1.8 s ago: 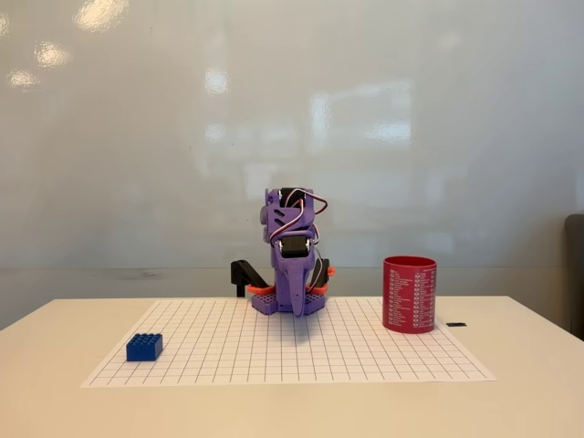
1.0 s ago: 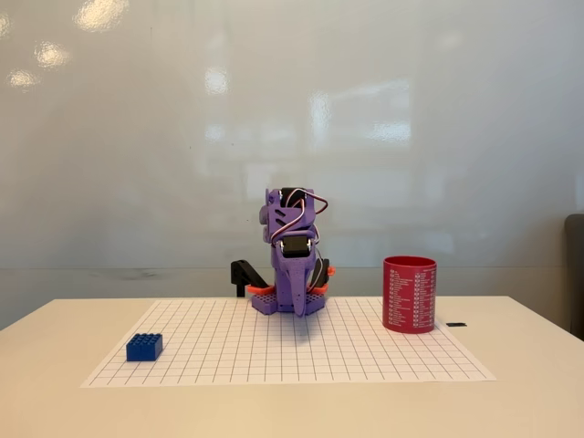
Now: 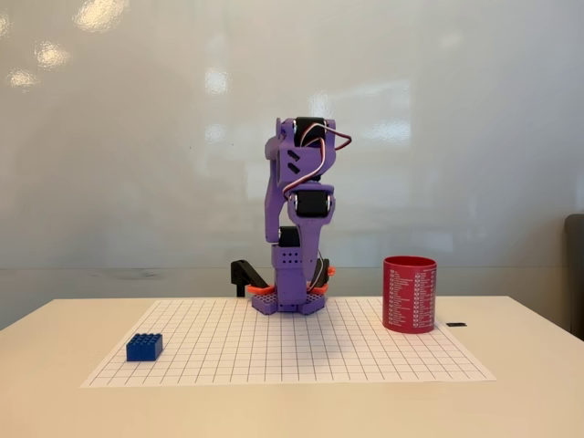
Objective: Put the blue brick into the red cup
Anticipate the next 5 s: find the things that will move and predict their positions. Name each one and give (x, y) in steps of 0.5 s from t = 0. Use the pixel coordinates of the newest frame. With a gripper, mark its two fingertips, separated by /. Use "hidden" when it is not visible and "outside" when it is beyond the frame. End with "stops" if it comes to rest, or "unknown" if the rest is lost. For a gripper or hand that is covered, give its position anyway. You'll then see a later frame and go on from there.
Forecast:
blue brick: (144, 348) (144, 348) (144, 348) (144, 348) (144, 348) (144, 348) (151, 348) (170, 348) (188, 348) (206, 350) (217, 352)
gripper: (313, 281)/(313, 281) (247, 330)/(247, 330) (186, 318)/(186, 318) (214, 319)/(214, 319) (192, 331)/(192, 331) (193, 332)/(167, 339) (170, 332)/(88, 347) (160, 350)/(143, 354) (160, 347)/(160, 347) (197, 349)/(197, 349) (214, 344)/(201, 370)

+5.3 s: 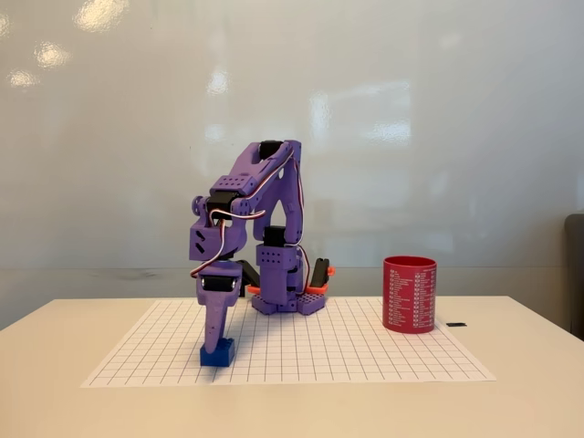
blue brick: (217, 352) (207, 348) (275, 305) (343, 262) (412, 220) (412, 242) hidden hidden hidden hidden hidden
gripper: (220, 343)/(213, 370) (211, 354)/(210, 360) (174, 261)/(167, 253) (361, 196)/(373, 183) (406, 232)/(424, 228) (407, 252)/(426, 249) (401, 248)/(465, 244) (400, 258)/(401, 258) (346, 321)/(346, 321) (259, 193)/(259, 193) (279, 186)/(279, 186)

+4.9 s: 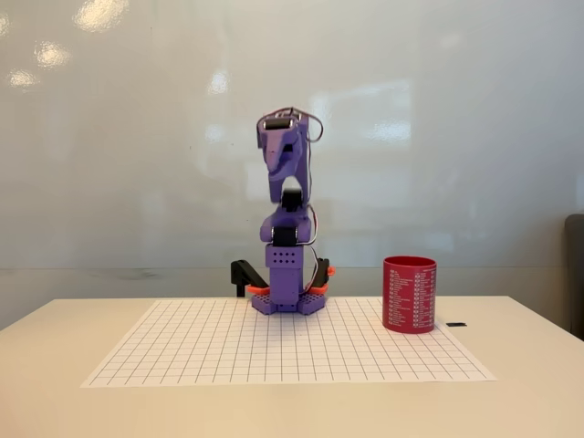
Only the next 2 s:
gripper: (272, 179)/(272, 179) (308, 252)/(308, 252) (310, 319)/(310, 319) stops

